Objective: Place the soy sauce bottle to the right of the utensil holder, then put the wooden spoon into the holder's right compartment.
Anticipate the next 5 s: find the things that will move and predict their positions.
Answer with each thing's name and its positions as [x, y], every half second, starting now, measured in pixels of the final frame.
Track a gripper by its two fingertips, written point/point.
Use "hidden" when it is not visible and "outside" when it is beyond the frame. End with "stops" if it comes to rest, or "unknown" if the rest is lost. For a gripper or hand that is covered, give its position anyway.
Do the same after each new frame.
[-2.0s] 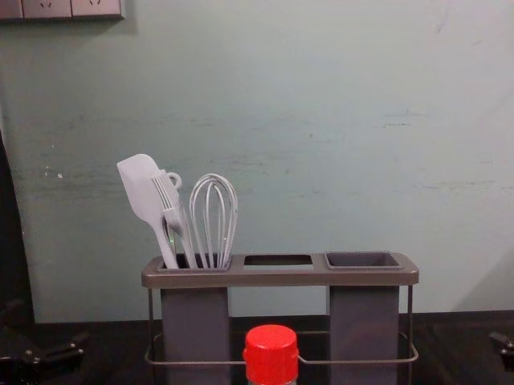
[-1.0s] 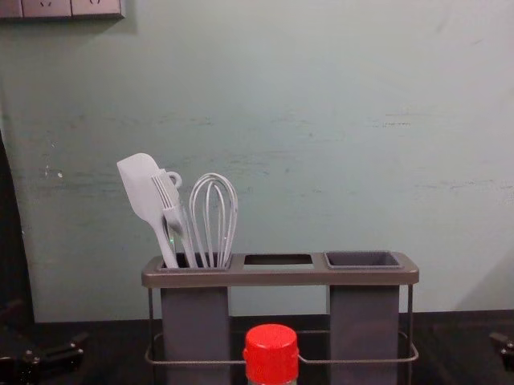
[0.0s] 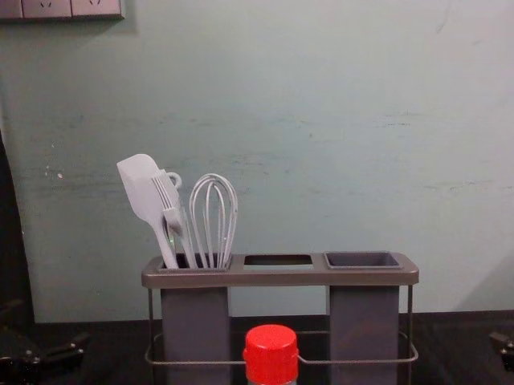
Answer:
soy sauce bottle with red cap: [271, 361] [271, 361] [271, 361] [271, 361] [271, 361] [271, 361] [271, 361] [271, 361] [271, 361] [271, 361] [282, 353]
robot's right gripper: [498, 343]/outside [498, 343]/outside [498, 343]/outside [507, 352]/outside [499, 359]/outside [420, 361]/[496, 320] [327, 379]/[407, 330] outside/[356, 335] [215, 375]/[302, 324] [204, 371]/[274, 332] [225, 353]/[259, 334]

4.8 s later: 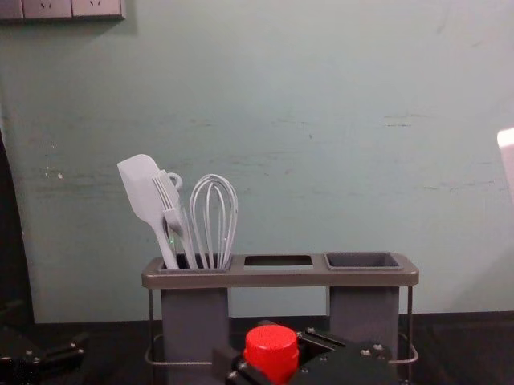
soy sauce bottle with red cap: [271, 361] [299, 341] [437, 333] [499, 326] [486, 321] [463, 321] [458, 324] [449, 325] stops
robot's right gripper: [216, 362]/[260, 338] [244, 309]/[278, 294] [404, 271]/[433, 259] [482, 271]/[505, 261] [461, 249]/[481, 241] [437, 249]/[458, 243] [433, 255]/[453, 249] [431, 246]/[468, 237] [409, 180]/[469, 163] [324, 301]/[393, 268] [312, 372]/[384, 337]

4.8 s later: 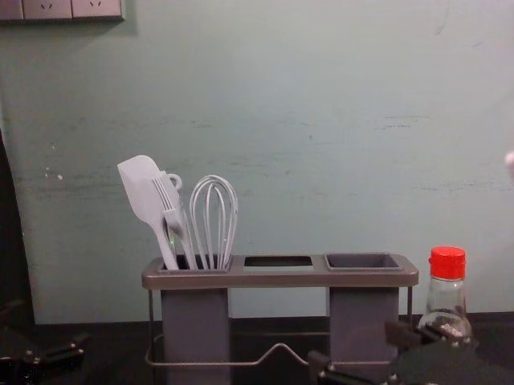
robot's right gripper: [316, 365]/[389, 329] [312, 370]/[384, 335] outside/[383, 358] outside outside outside outside outside outside outside outside/[384, 373]

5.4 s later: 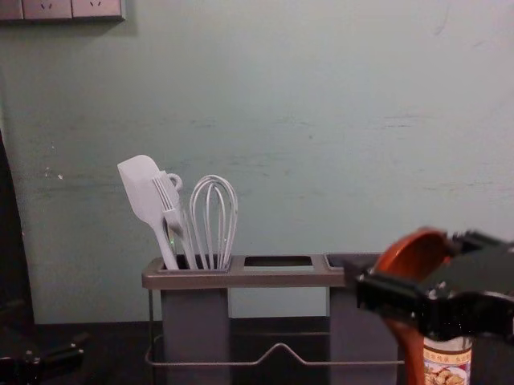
wooden spoon: [411, 302] [422, 285] [428, 284] [420, 263] [404, 218] [389, 161] [379, 122] [373, 120] [363, 155] [354, 208] [345, 247]
robot's right gripper: [351, 275]/[418, 243] [361, 242]/[433, 208] [366, 244]/[438, 211] [366, 244]/[438, 210] [344, 158]/[414, 134] [331, 79]/[395, 63] [323, 32]/[384, 22] [327, 40]/[384, 31] [317, 74]/[370, 66] [308, 142]/[360, 133] [308, 164]/[367, 152]

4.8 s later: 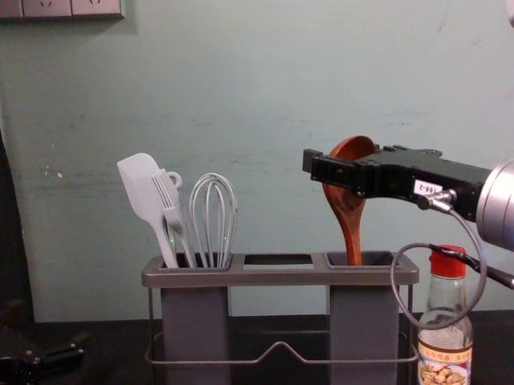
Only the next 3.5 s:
wooden spoon: [351, 234] [339, 261] stops
robot's right gripper: [309, 161]/[360, 151] [309, 155]/[372, 144] [324, 126]/[387, 114] [410, 87]/[474, 71] [475, 136]/outside [503, 229]/outside [494, 288]/outside [477, 303]/outside

